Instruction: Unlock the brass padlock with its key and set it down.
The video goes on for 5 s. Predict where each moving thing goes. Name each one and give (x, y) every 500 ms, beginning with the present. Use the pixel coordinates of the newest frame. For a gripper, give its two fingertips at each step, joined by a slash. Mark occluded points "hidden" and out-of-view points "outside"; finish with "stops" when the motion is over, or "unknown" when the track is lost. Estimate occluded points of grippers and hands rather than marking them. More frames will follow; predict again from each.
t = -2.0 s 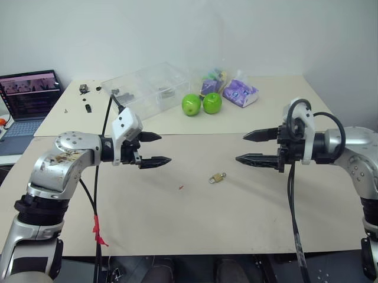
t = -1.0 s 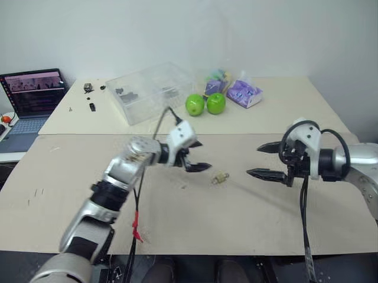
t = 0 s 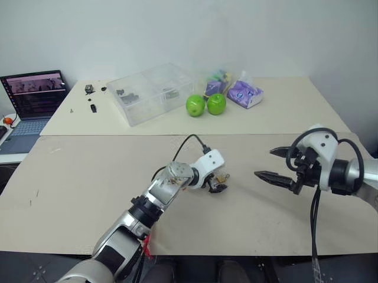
brass padlock: (220, 179) (222, 179) (223, 179) (223, 179) (224, 179) (214, 172) (200, 165) (200, 168) (204, 167) (206, 166) (204, 164)
small padlock key: (227, 176) (229, 176) (231, 176) (231, 176) (231, 176) (221, 171) (208, 167) (209, 170) (214, 169) (215, 168) (213, 166)
left gripper: (216, 170)/(228, 186) (219, 171)/(230, 187) (222, 172)/(233, 187) (223, 172)/(234, 185) (225, 175)/(231, 182) (217, 170)/(220, 175) (205, 165)/(206, 171) (206, 168)/(205, 175) (210, 167)/(210, 174) (212, 166)/(212, 173) (210, 164)/(209, 170)
right gripper: (269, 152)/(254, 173) (272, 153)/(256, 173) (274, 154)/(258, 174) (274, 154)/(258, 174) (274, 153)/(258, 174) (261, 154)/(248, 177) (234, 152)/(227, 181) (221, 153)/(216, 179) (216, 159)/(213, 175) (213, 162)/(211, 169) (218, 163)/(216, 170)

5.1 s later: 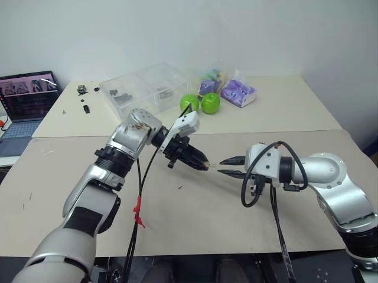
brass padlock: (203, 163) (206, 165) (210, 164) (211, 163) (212, 162) (212, 160) (213, 155) (215, 154) stops
small padlock key: (212, 165) (214, 166) (219, 165) (219, 165) (220, 164) (221, 161) (223, 155) stops
left gripper: (209, 163)/(208, 170) (211, 164)/(210, 171) (216, 163)/(214, 170) (216, 161)/(215, 170) (217, 159)/(216, 168) (217, 159)/(217, 166) (218, 154)/(219, 161) (221, 153)/(221, 160) stops
right gripper: (219, 163)/(217, 170) (218, 162)/(216, 169) (217, 162)/(215, 168) (218, 164)/(216, 167) (220, 159)/(218, 167) (224, 146)/(219, 169) (221, 147)/(218, 170) (220, 147)/(216, 168) (219, 151)/(216, 163) (219, 153)/(216, 160) (218, 153)/(216, 160)

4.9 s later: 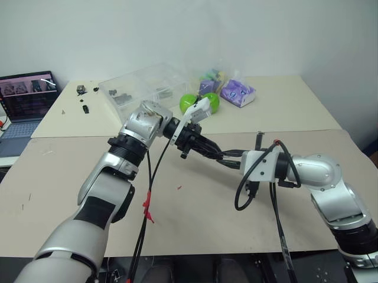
brass padlock: (216, 153) (217, 154) (219, 150) (218, 147) (218, 147) (222, 143) (226, 137) (227, 136) (222, 147) (211, 160) (207, 168)
small padlock key: (226, 155) (226, 156) (232, 151) (231, 149) (231, 149) (234, 144) (239, 137) (240, 137) (234, 147) (223, 159) (218, 167)
left gripper: (223, 153)/(223, 159) (224, 149)/(224, 164) (210, 119)/(213, 132) (209, 129)/(210, 131) (217, 139)/(219, 141) (217, 139)/(218, 142) (218, 140)/(220, 143) (218, 140)/(219, 142) (178, 127)/(182, 136) (171, 138)/(172, 164) (173, 141)/(174, 167)
right gripper: (219, 153)/(216, 160) (217, 151)/(216, 158) (223, 147)/(221, 153) (222, 144)/(220, 151) (221, 144)/(220, 151) (226, 139)/(223, 146) (230, 132)/(228, 140) (231, 131)/(229, 139) (225, 143)/(223, 149) (213, 155)/(212, 162) (209, 163)/(208, 170)

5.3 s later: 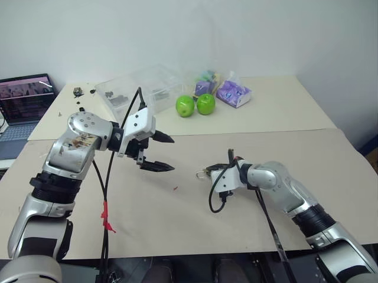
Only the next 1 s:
right gripper: (206, 168)/(206, 175) (208, 168)/(209, 179) (214, 165)/(217, 186)

